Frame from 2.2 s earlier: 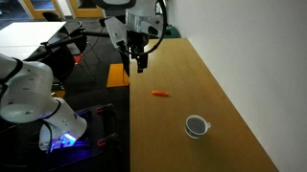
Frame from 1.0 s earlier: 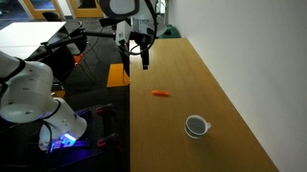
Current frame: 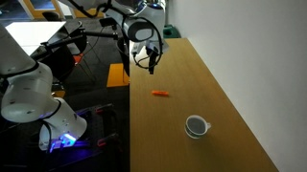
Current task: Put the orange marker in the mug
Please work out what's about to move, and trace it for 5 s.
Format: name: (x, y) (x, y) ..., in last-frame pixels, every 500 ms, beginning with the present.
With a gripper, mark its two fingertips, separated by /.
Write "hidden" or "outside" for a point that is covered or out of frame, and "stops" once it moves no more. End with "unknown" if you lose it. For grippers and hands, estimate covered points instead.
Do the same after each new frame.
orange marker: (160, 93) (160, 93) (160, 93) (160, 93) (160, 93) (160, 93) (160, 93) (161, 93) (161, 92) (163, 91) (166, 90)
gripper: (152, 73)/(154, 64) (157, 80)/(158, 71) (159, 83)/(159, 75) (159, 85)/(159, 76) (159, 91)/(160, 82) (160, 95)/(160, 86) (162, 94)/(162, 86) (162, 94)/(163, 88) stops

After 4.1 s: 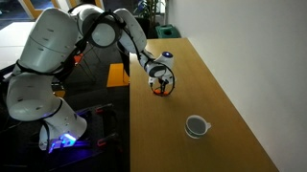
orange marker: (161, 92) (164, 91) (166, 90) (169, 89) (181, 90) (193, 96) (196, 100) (199, 103) (201, 109) (201, 116) (201, 122)
gripper: (162, 93)/(162, 91) (160, 92)/(160, 90) (163, 93)/(163, 91) (171, 91)/(171, 89) (183, 92)/(184, 90) (195, 97)/(197, 95) (201, 102)/(204, 101) (201, 104)/(203, 103) (201, 110)/(204, 108) (200, 117)/(203, 116) (202, 126)/(205, 124)

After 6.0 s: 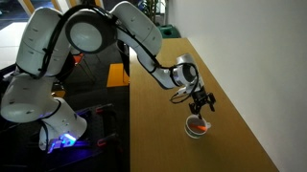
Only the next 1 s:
gripper: (201, 118)/(212, 111) (199, 102)/(209, 91) (186, 91)/(192, 80)

